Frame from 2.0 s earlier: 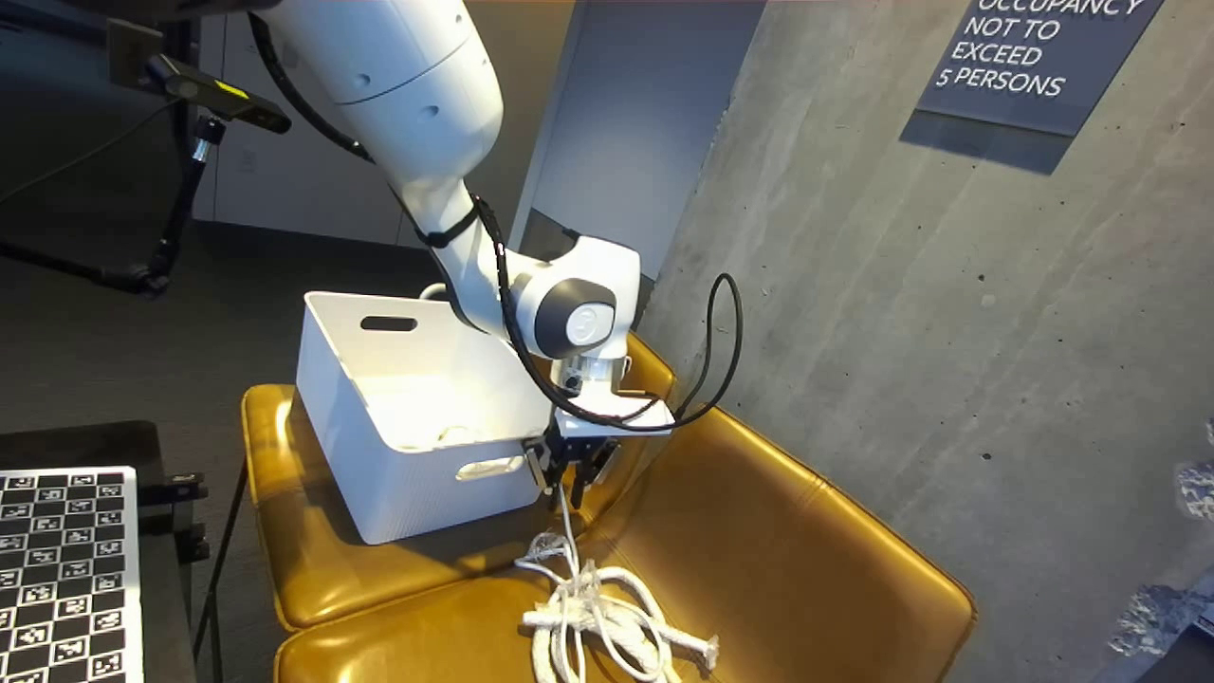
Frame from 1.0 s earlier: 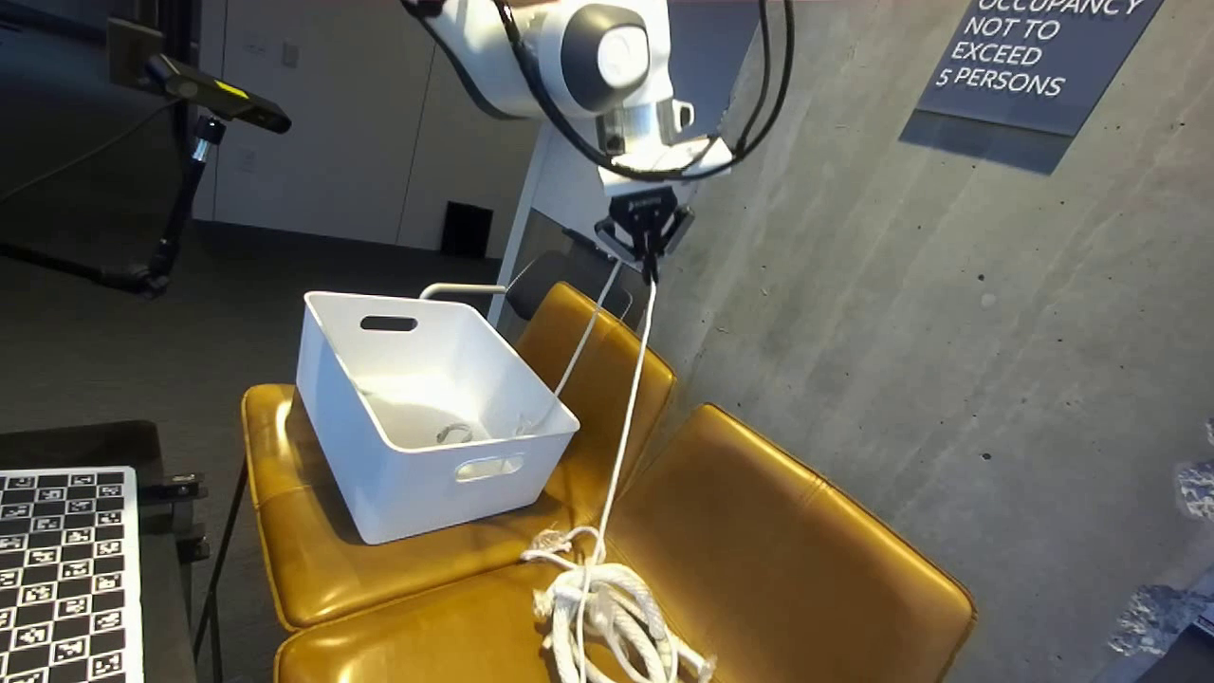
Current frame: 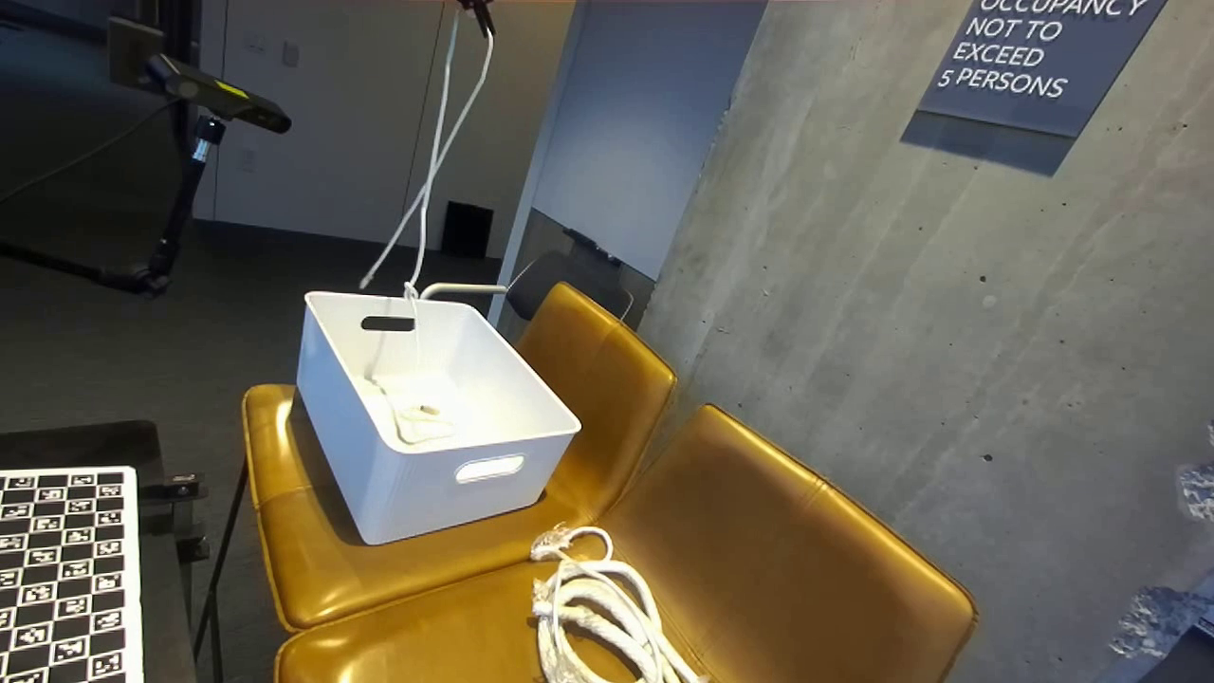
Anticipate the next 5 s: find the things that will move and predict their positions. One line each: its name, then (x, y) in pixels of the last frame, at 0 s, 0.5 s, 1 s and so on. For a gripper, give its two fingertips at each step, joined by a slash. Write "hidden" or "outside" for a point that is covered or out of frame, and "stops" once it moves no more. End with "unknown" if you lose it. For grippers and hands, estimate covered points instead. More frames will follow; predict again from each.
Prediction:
thin white cord: (423, 186) (443, 177) (455, 221) (490, 291) (476, 317) (468, 345) (457, 382) (437, 411) (431, 421) stops
gripper: (493, 32)/(491, 33) outside outside (558, 137)/(555, 137) (540, 161)/(538, 161) (536, 219)/(534, 218) (511, 288)/(510, 286) (528, 314)/(506, 296) (592, 392)/(543, 348) (610, 476)/(554, 425) (603, 552)/(547, 501)

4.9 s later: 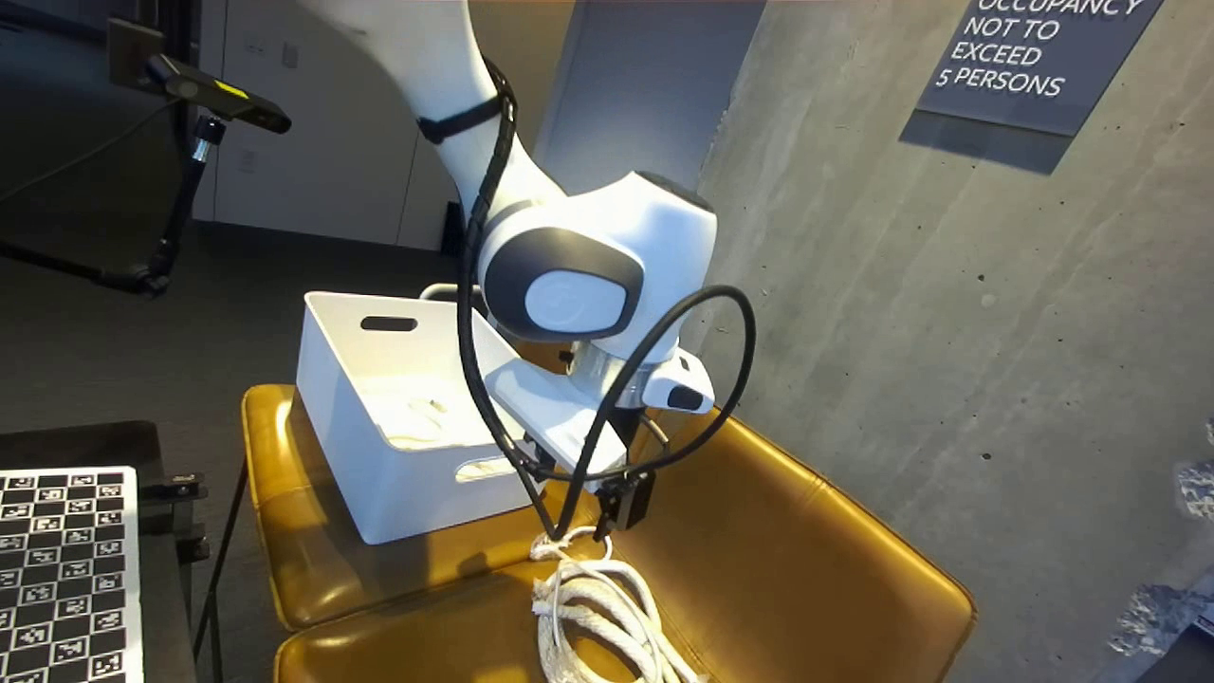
gripper: (599, 535)/(545, 482) (615, 579)/(559, 534) (619, 581)/(564, 542) (608, 576)/(561, 544) (593, 583)/(552, 556) (583, 566)/(544, 542) (584, 559)/(541, 537) (602, 570)/(556, 546) (581, 570)/(536, 545) (565, 595)/(520, 568) (591, 593)/(547, 570)

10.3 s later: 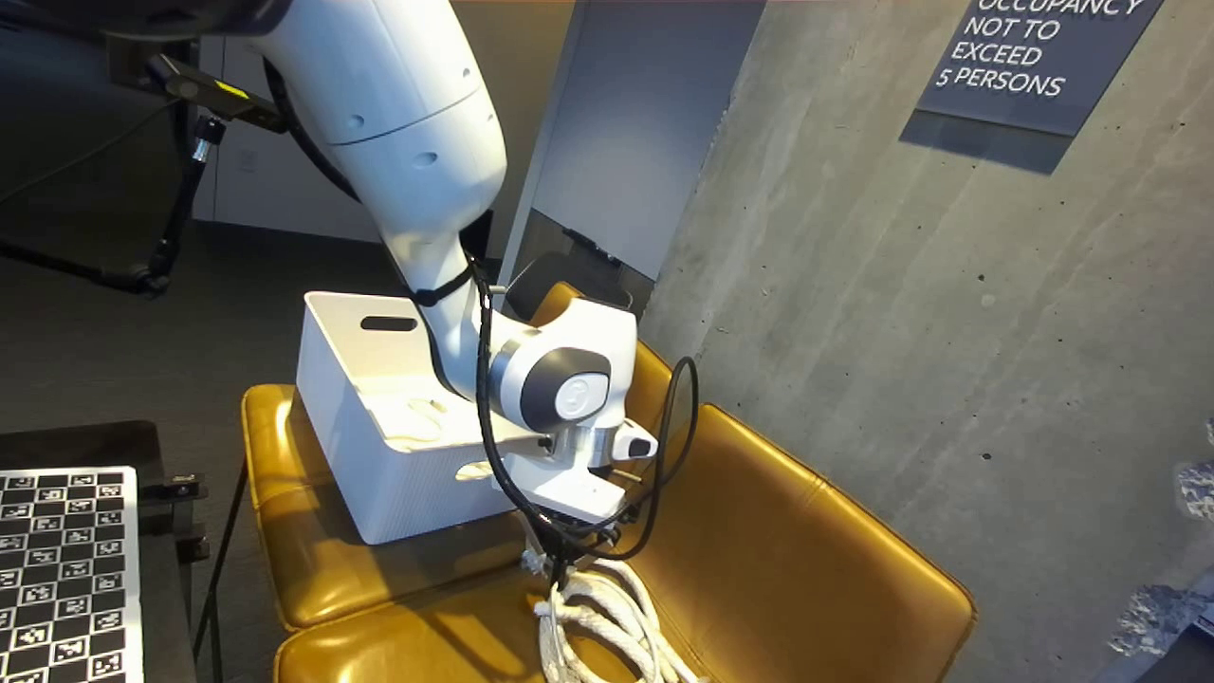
white rope with frayed ends: (575, 619) (580, 567) (584, 516) (551, 356) (472, 290) (364, 241) (401, 307) (486, 363) (501, 374) (479, 409) (470, 423)
gripper: (562, 586)/(560, 585) (576, 555)/(574, 555) (604, 404)/(602, 403) (559, 255)/(557, 255) (459, 201)/(456, 201) (373, 146)/(370, 146) (419, 203)/(417, 203) (527, 293)/(525, 292) (535, 290)/(533, 289) (545, 307)/(517, 298) (615, 405)/(554, 377)

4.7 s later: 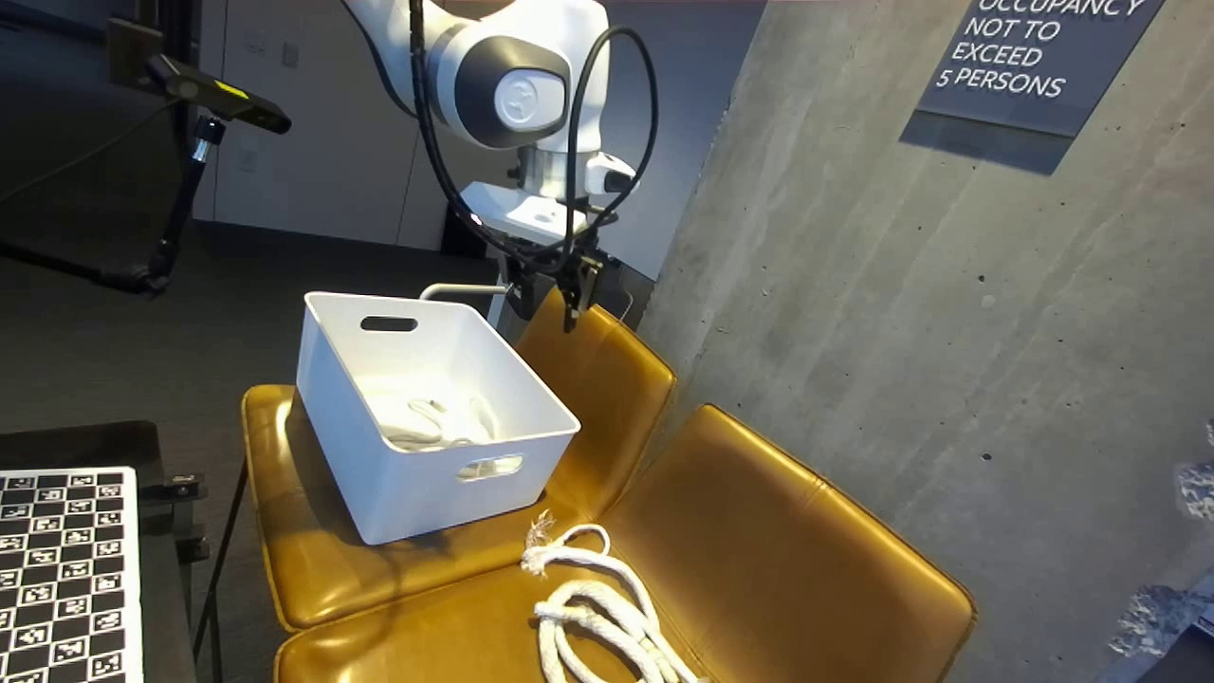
gripper: (569, 331)/(530, 316) (616, 441)/(554, 409) (584, 525)/(525, 484) (599, 597)/(540, 547) (616, 629)/(560, 577) (622, 645)/(570, 596) (625, 637)/(579, 593) (620, 639)/(578, 597) (611, 657)/(570, 613) (598, 655)/(575, 629) (589, 626)/(584, 621)

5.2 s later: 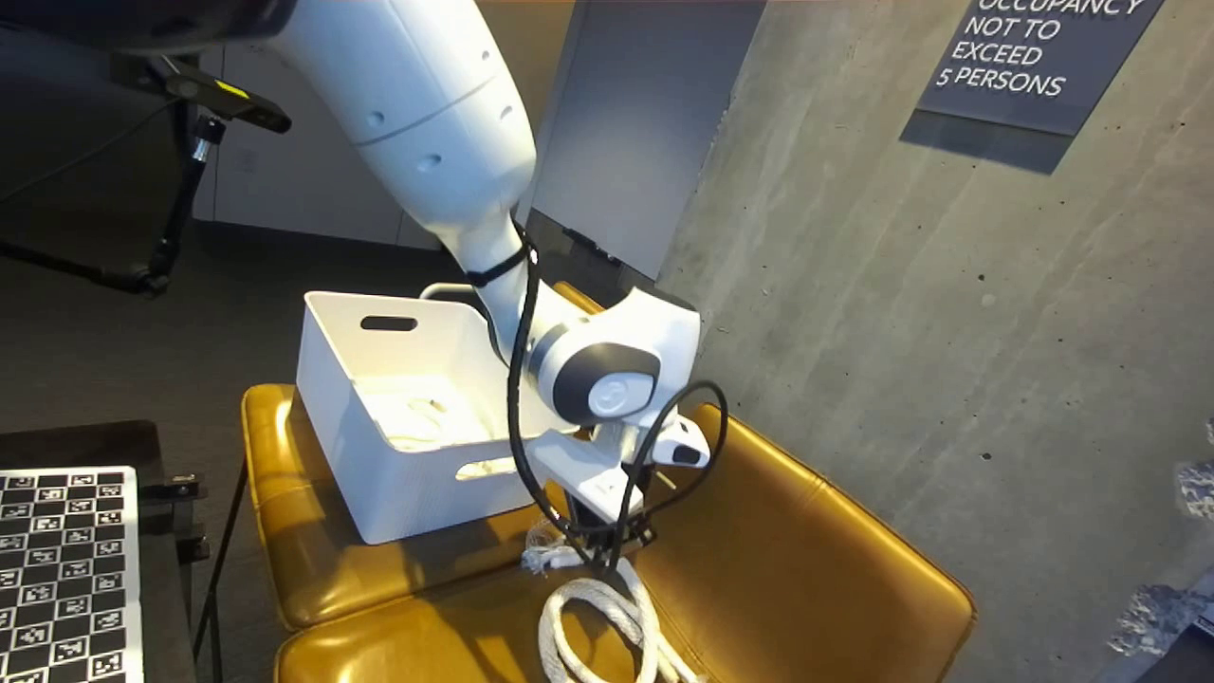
thick white rope: (616, 624) (618, 519) (557, 456) (476, 405) (430, 364) (472, 329) (483, 278) (464, 288) (493, 349) (476, 380) (438, 414)
gripper: (596, 574)/(591, 569) (589, 409)/(584, 406) (490, 300)/(484, 298) (352, 238)/(346, 237) (347, 225)/(341, 225) (454, 188)/(448, 187) (466, 87)/(460, 87) (492, 134)/(487, 134) (517, 243)/(512, 242) (524, 268)/(510, 263) (586, 323)/(541, 303)

